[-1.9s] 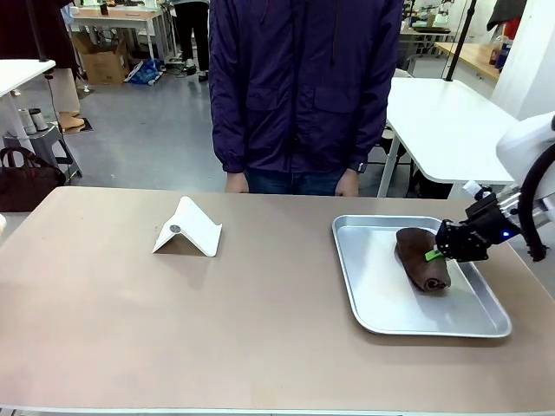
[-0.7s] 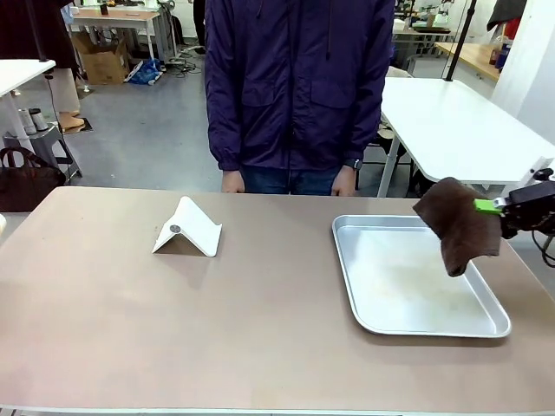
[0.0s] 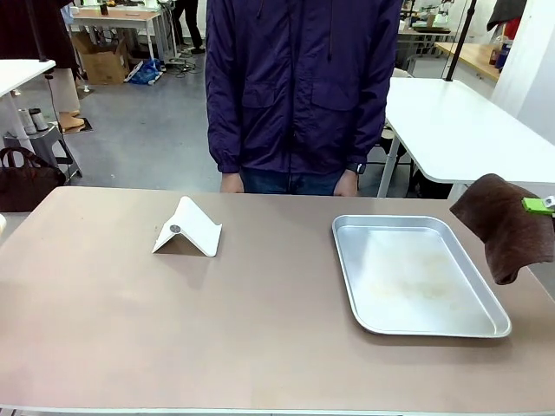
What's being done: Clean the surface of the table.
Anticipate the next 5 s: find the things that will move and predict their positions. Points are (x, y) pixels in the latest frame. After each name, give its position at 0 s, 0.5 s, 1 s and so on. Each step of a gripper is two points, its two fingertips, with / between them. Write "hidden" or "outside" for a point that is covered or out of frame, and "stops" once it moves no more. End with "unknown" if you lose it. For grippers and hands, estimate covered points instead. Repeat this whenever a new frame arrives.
brown towel: (506, 225) (505, 226) (505, 226) (505, 226) (505, 226) (497, 224) (450, 207) (369, 187) (312, 213) (295, 226) (297, 230)
pink lint roller with black handle: hidden hidden hidden hidden hidden hidden (11, 230) (61, 216) (117, 193) (134, 192) (149, 190)
robot's left gripper: outside outside outside outside outside outside outside (25, 196)/(25, 206) (85, 173)/(83, 183) (101, 179)/(99, 188) (106, 179)/(103, 189)
robot's right gripper: (520, 210)/(524, 206) (519, 211)/(523, 207) (519, 211)/(523, 207) (519, 211)/(523, 207) (519, 211)/(523, 207) (519, 211)/(522, 207) (463, 192)/(465, 188) (368, 168)/(368, 165) (311, 197)/(311, 194) (296, 214)/(295, 211) (297, 217)/(296, 215)

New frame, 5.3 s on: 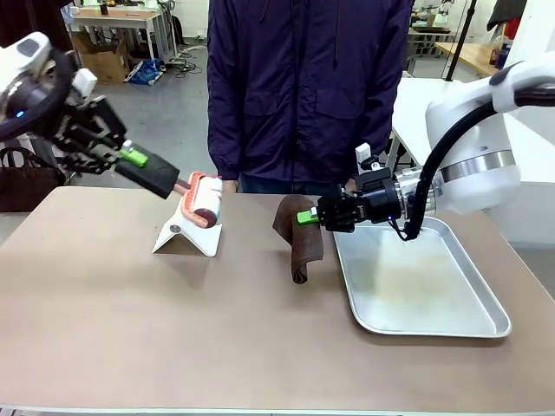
brown towel: (299, 235) (304, 237) (307, 242) (308, 242) (310, 242) (310, 242) (307, 245) (303, 246) (298, 247) (303, 253) (305, 251)
pink lint roller with black handle: (173, 185) (186, 196) (193, 207) (196, 209) (196, 211) (196, 214) (195, 216) stops
robot's left gripper: (143, 166)/(138, 175) (167, 170)/(160, 177) (177, 185)/(173, 187) (183, 188)/(175, 191) (184, 191)/(176, 195) (184, 195)/(176, 199) (183, 197)/(175, 201) (183, 198)/(175, 202) stops
robot's right gripper: (299, 223)/(298, 220) (303, 226)/(302, 223) (307, 229)/(306, 226) (308, 230)/(307, 227) (310, 228)/(309, 225) (311, 229)/(310, 226) (308, 231)/(307, 228) (298, 228)/(297, 225) (299, 232)/(299, 229) (305, 240)/(303, 238) (307, 237)/(305, 235)

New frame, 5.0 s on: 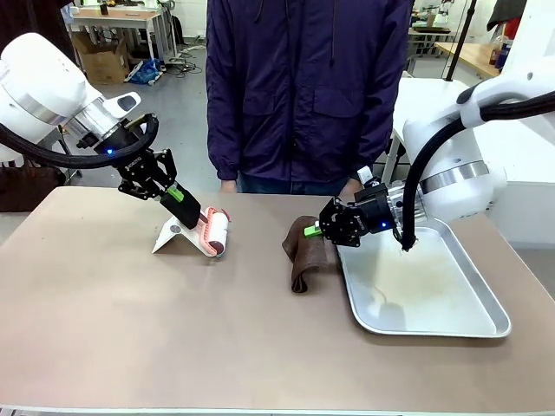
brown towel: (305, 251) (305, 253) (305, 254) (307, 257) (310, 259) (310, 261) stops
robot's left gripper: (182, 201)/(175, 206) (176, 202)/(169, 207) (175, 199)/(163, 208) (174, 198)/(156, 212) (169, 188)/(143, 210) (156, 167)/(133, 192) (139, 163)/(119, 191) (94, 159)/(88, 196) outside/(20, 215) outside/(16, 218) outside/(26, 218)
robot's right gripper: (307, 237)/(305, 235) (304, 239)/(302, 237) (308, 244)/(299, 232) (313, 248)/(299, 228) (318, 251)/(299, 224) (318, 256)/(290, 236) (332, 231)/(299, 215) (343, 231)/(316, 202) (389, 223)/(397, 177) (470, 204)/(499, 156) (467, 220)/(495, 177)

